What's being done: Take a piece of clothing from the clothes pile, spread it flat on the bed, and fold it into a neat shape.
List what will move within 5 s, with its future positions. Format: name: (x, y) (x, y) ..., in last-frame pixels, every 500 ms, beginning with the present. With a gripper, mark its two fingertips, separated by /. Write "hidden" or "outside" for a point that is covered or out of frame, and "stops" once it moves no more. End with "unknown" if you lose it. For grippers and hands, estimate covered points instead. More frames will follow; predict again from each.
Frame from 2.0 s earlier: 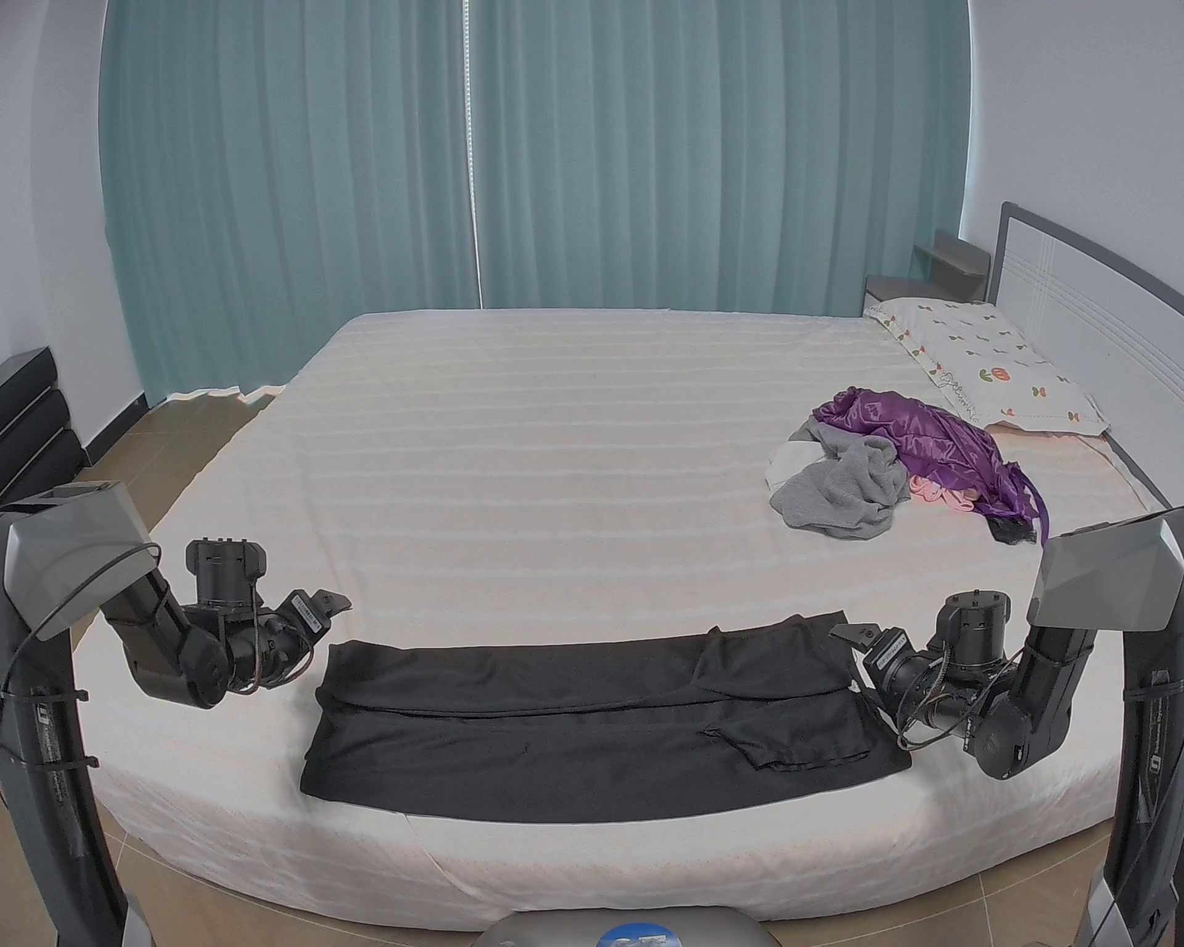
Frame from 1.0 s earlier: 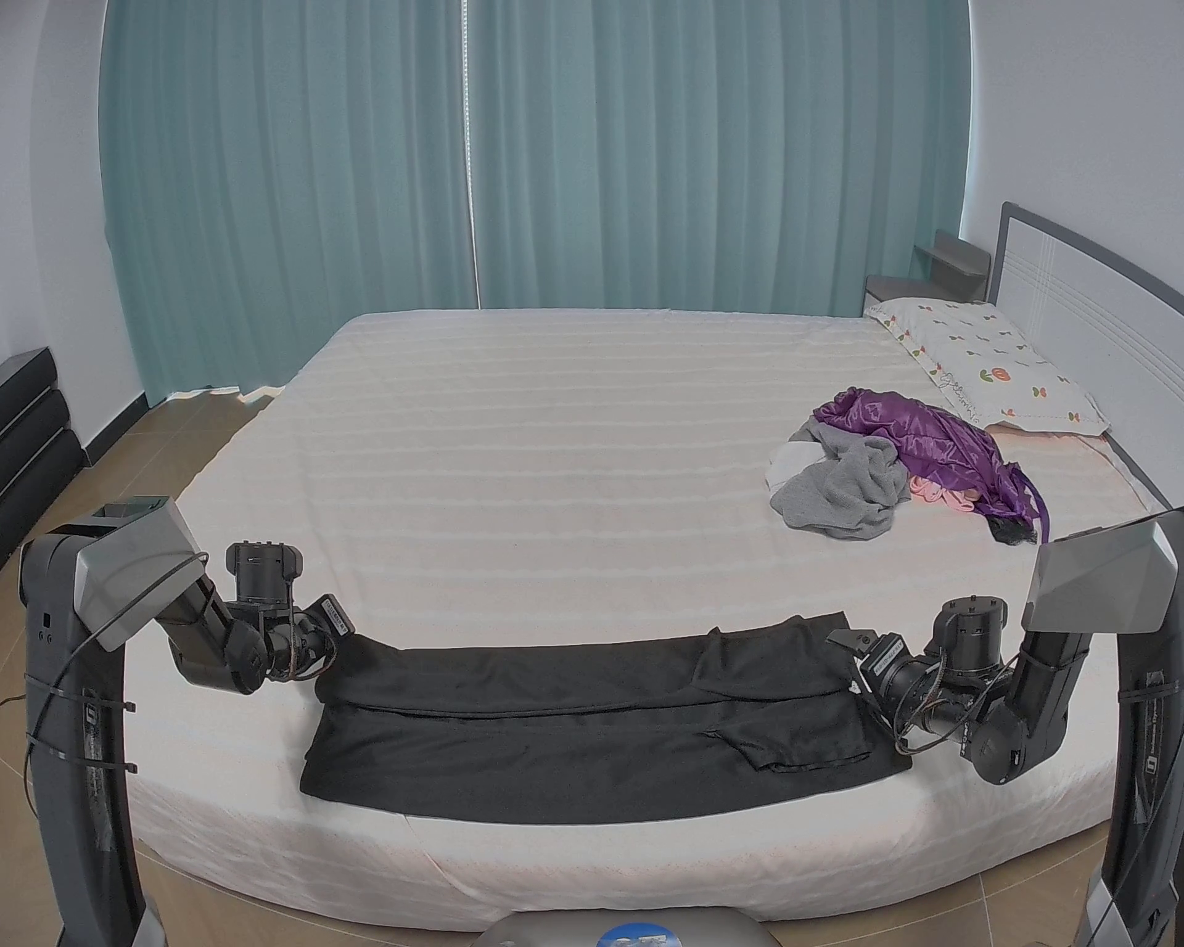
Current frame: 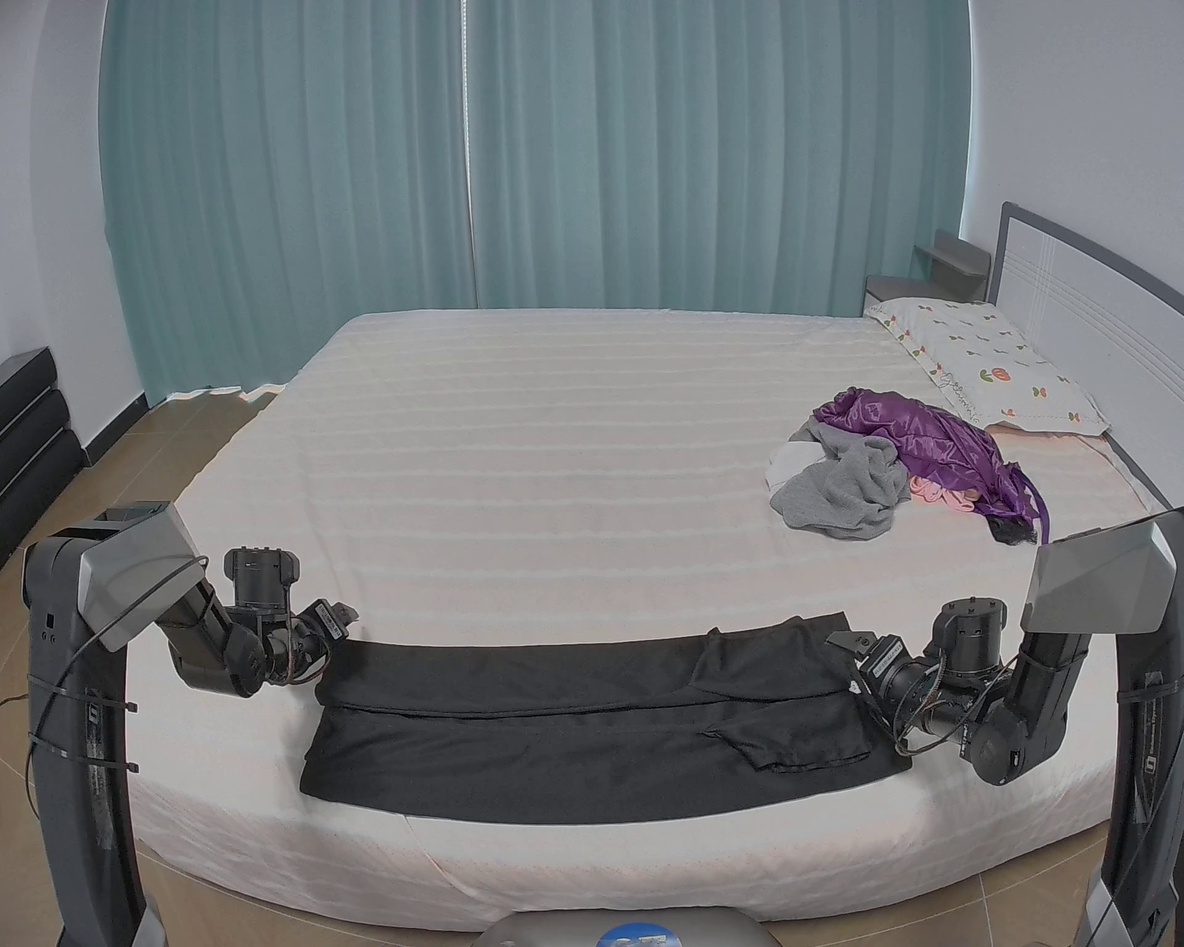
robot's left gripper: (304, 652)/(352, 615) (315, 665)/(368, 633) (318, 689)/(379, 677) (323, 695)/(385, 684) (339, 696)/(365, 692) (347, 686)/(351, 685) (330, 681)/(369, 671) (338, 690)/(388, 679) (358, 691)/(364, 690) (358, 685)/(363, 684) (364, 666)/(369, 664)
robot's right gripper: (833, 641)/(866, 696) (833, 641)/(866, 697) (830, 643)/(865, 697) (830, 646)/(865, 700) (829, 648)/(865, 701) (829, 648)/(865, 701) (829, 648)/(865, 701) (829, 650)/(866, 702) (838, 642)/(871, 697) (862, 625)/(891, 682) (872, 618)/(899, 675)

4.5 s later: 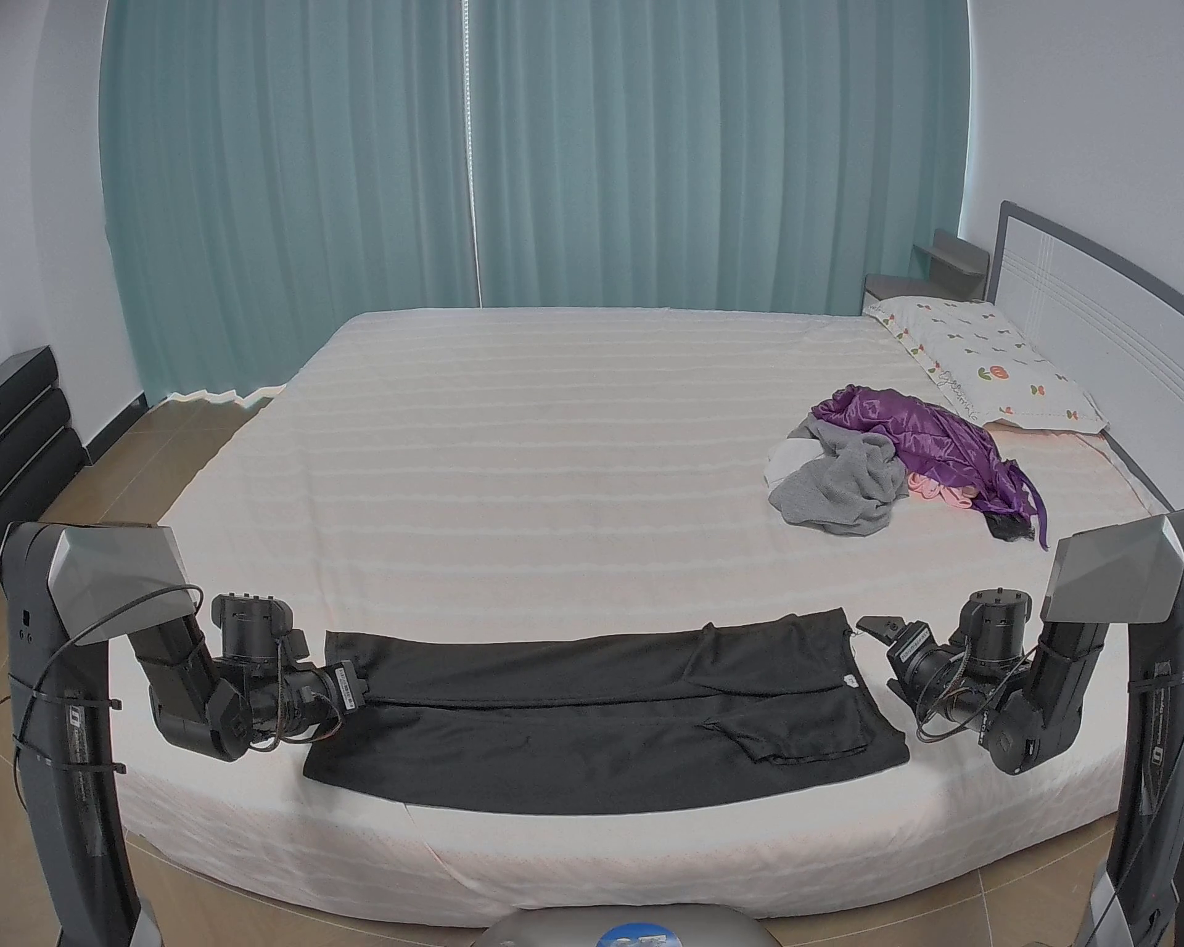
black garment: (605, 716) (593, 707) (581, 697) (544, 697) (488, 697) (450, 699) (420, 701) (419, 702) (418, 703) (462, 705) (540, 707)
robot's left gripper: (358, 685)/(363, 684) (364, 666)/(369, 664) (372, 639)/(378, 636) (383, 631)/(389, 628) (411, 632)/(417, 630) (445, 616)/(452, 614) (446, 623)/(495, 606) (404, 641)/(474, 602) (363, 658)/(406, 592) (362, 666)/(399, 597) (364, 671)/(401, 602)

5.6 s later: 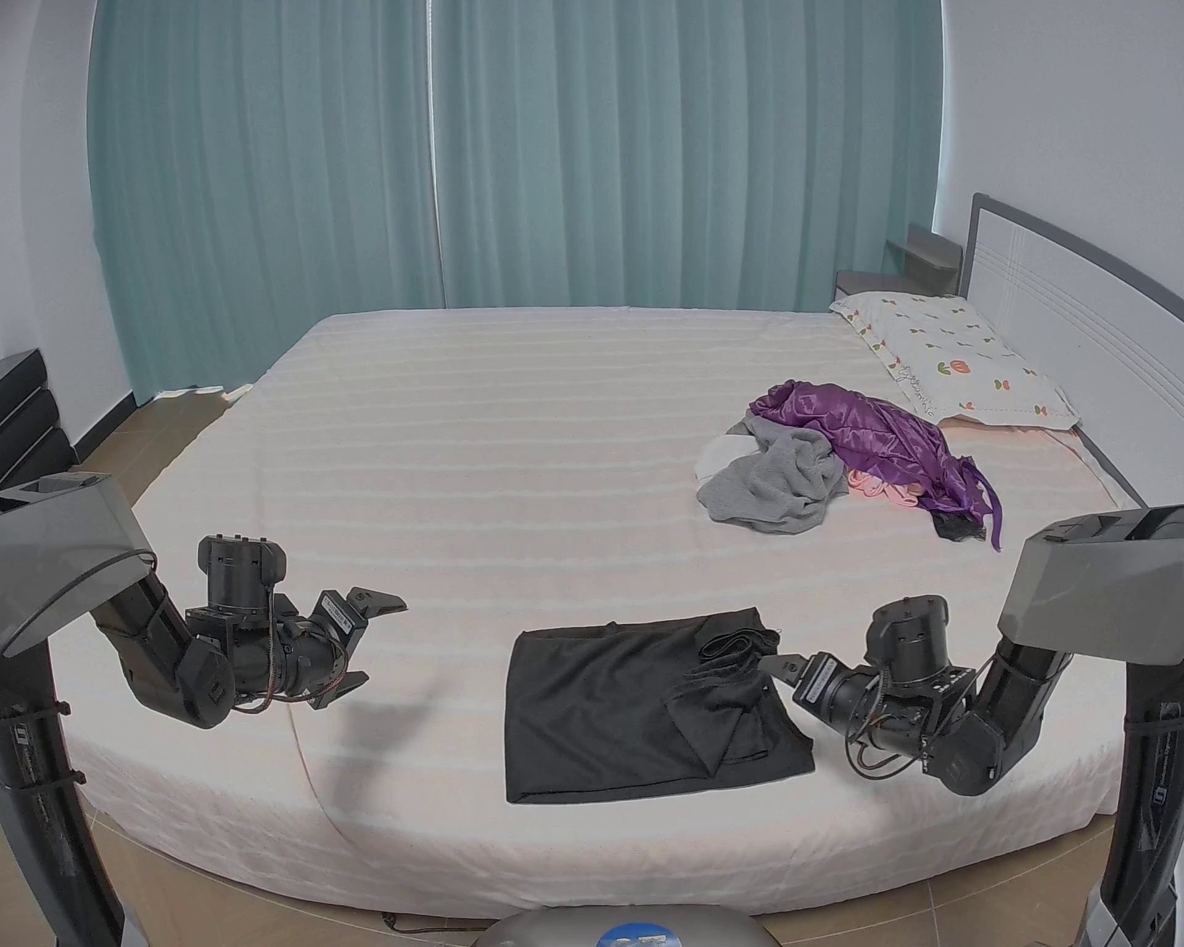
black garment: (649, 710) (682, 717) (686, 720) stops
robot's right gripper: (767, 663)/(825, 705) (714, 676)/(796, 680) (697, 690)/(779, 687) (770, 705)/(851, 696) (834, 726)/(910, 724) (789, 691)/(854, 703) (836, 730)/(839, 731) (844, 737)/(861, 739) (803, 656)/(859, 676) (767, 603)/(814, 638) (809, 616)/(812, 618)

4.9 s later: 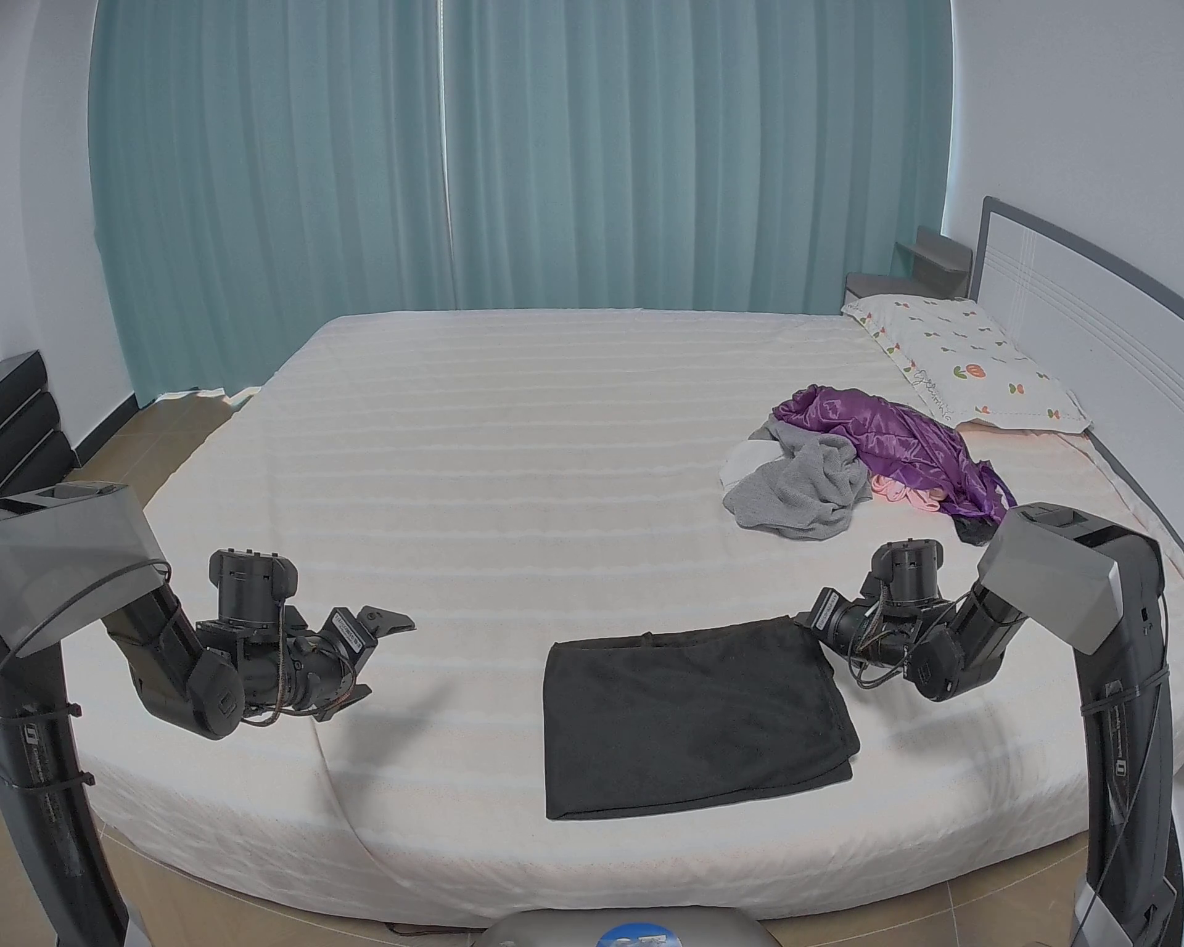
black garment: (692, 718) (693, 718) (692, 718) (666, 721) (628, 725) stops
robot's left gripper: (369, 685)/(410, 623) (371, 685)/(417, 626) (374, 688)/(420, 629) (389, 697)/(438, 639) (418, 670)/(472, 619) (452, 651)/(516, 615) (489, 647)/(495, 644) (479, 644)/(482, 642) stops
robot's right gripper: (801, 619)/(804, 621) (817, 614)/(819, 616) (799, 591)/(839, 636) (804, 589)/(842, 640) (800, 593)/(838, 643) (794, 598)/(833, 647) (788, 603)/(828, 649) (762, 599)/(807, 642) (735, 597)/(780, 636) (718, 610)/(762, 648) (737, 629)/(740, 631)

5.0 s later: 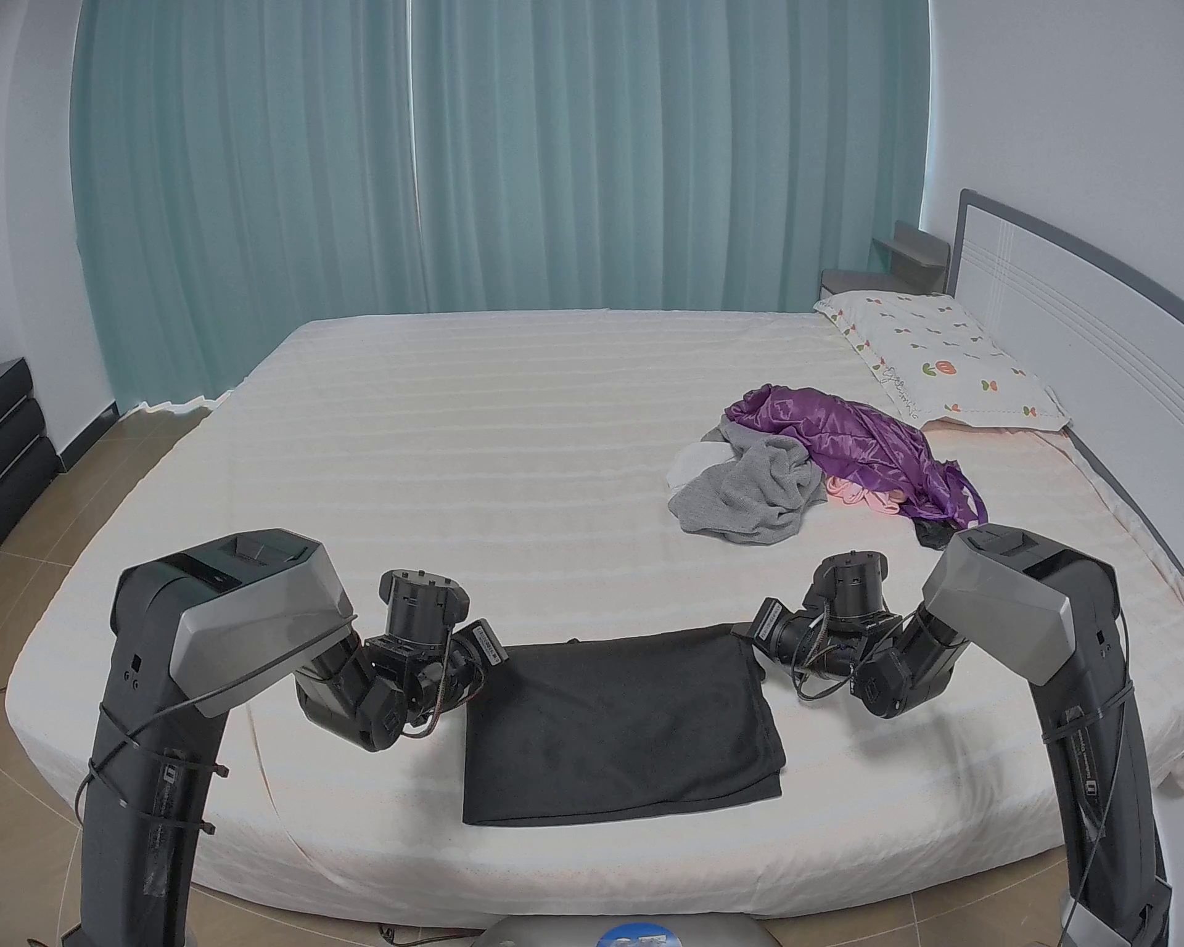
black garment: (620, 727) (622, 723) (622, 723) (622, 720) (622, 703) (622, 685) (622, 671) (623, 671) (623, 671) (606, 673) (582, 677)
robot's left gripper: (479, 646)/(483, 644) (479, 643)/(482, 641) (449, 661)/(511, 623) (440, 673)/(498, 626) (439, 668)/(497, 619) (440, 666)/(498, 617) (441, 666)/(498, 617) (440, 667)/(498, 618) (440, 667)/(498, 617) (444, 660)/(502, 610) (447, 657)/(508, 613)
robot's right gripper: (737, 629)/(740, 631) (747, 622)/(750, 625) (729, 603)/(774, 642) (752, 661)/(799, 696) (742, 668)/(793, 696) (741, 673)/(770, 686) (766, 690)/(769, 692) (771, 693)/(774, 694) (753, 672)/(806, 696) (772, 633)/(816, 670) (766, 631)/(811, 669)

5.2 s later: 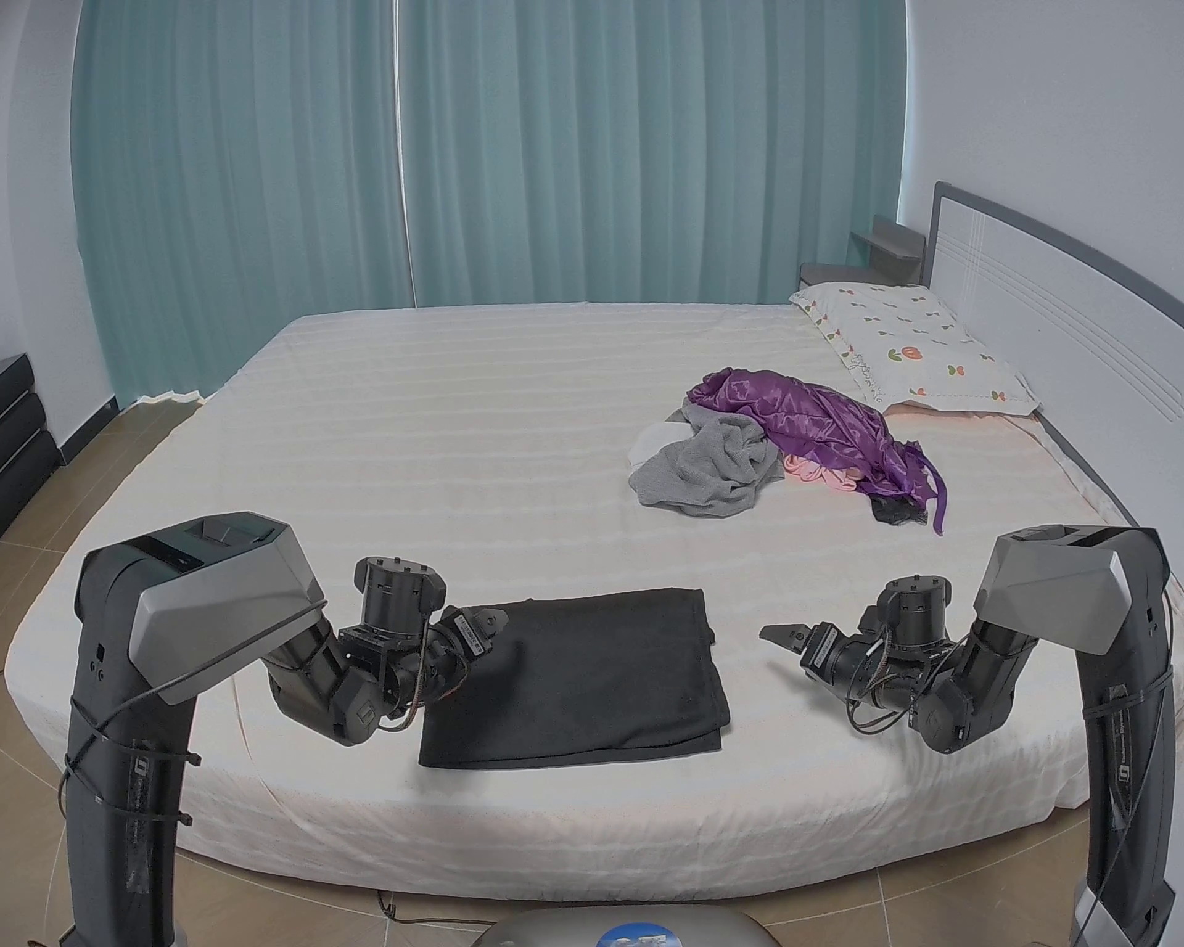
robot's left gripper: (436, 654)/(499, 615) (417, 658)/(482, 623) (426, 673)/(478, 650) (448, 664)/(453, 662) stops

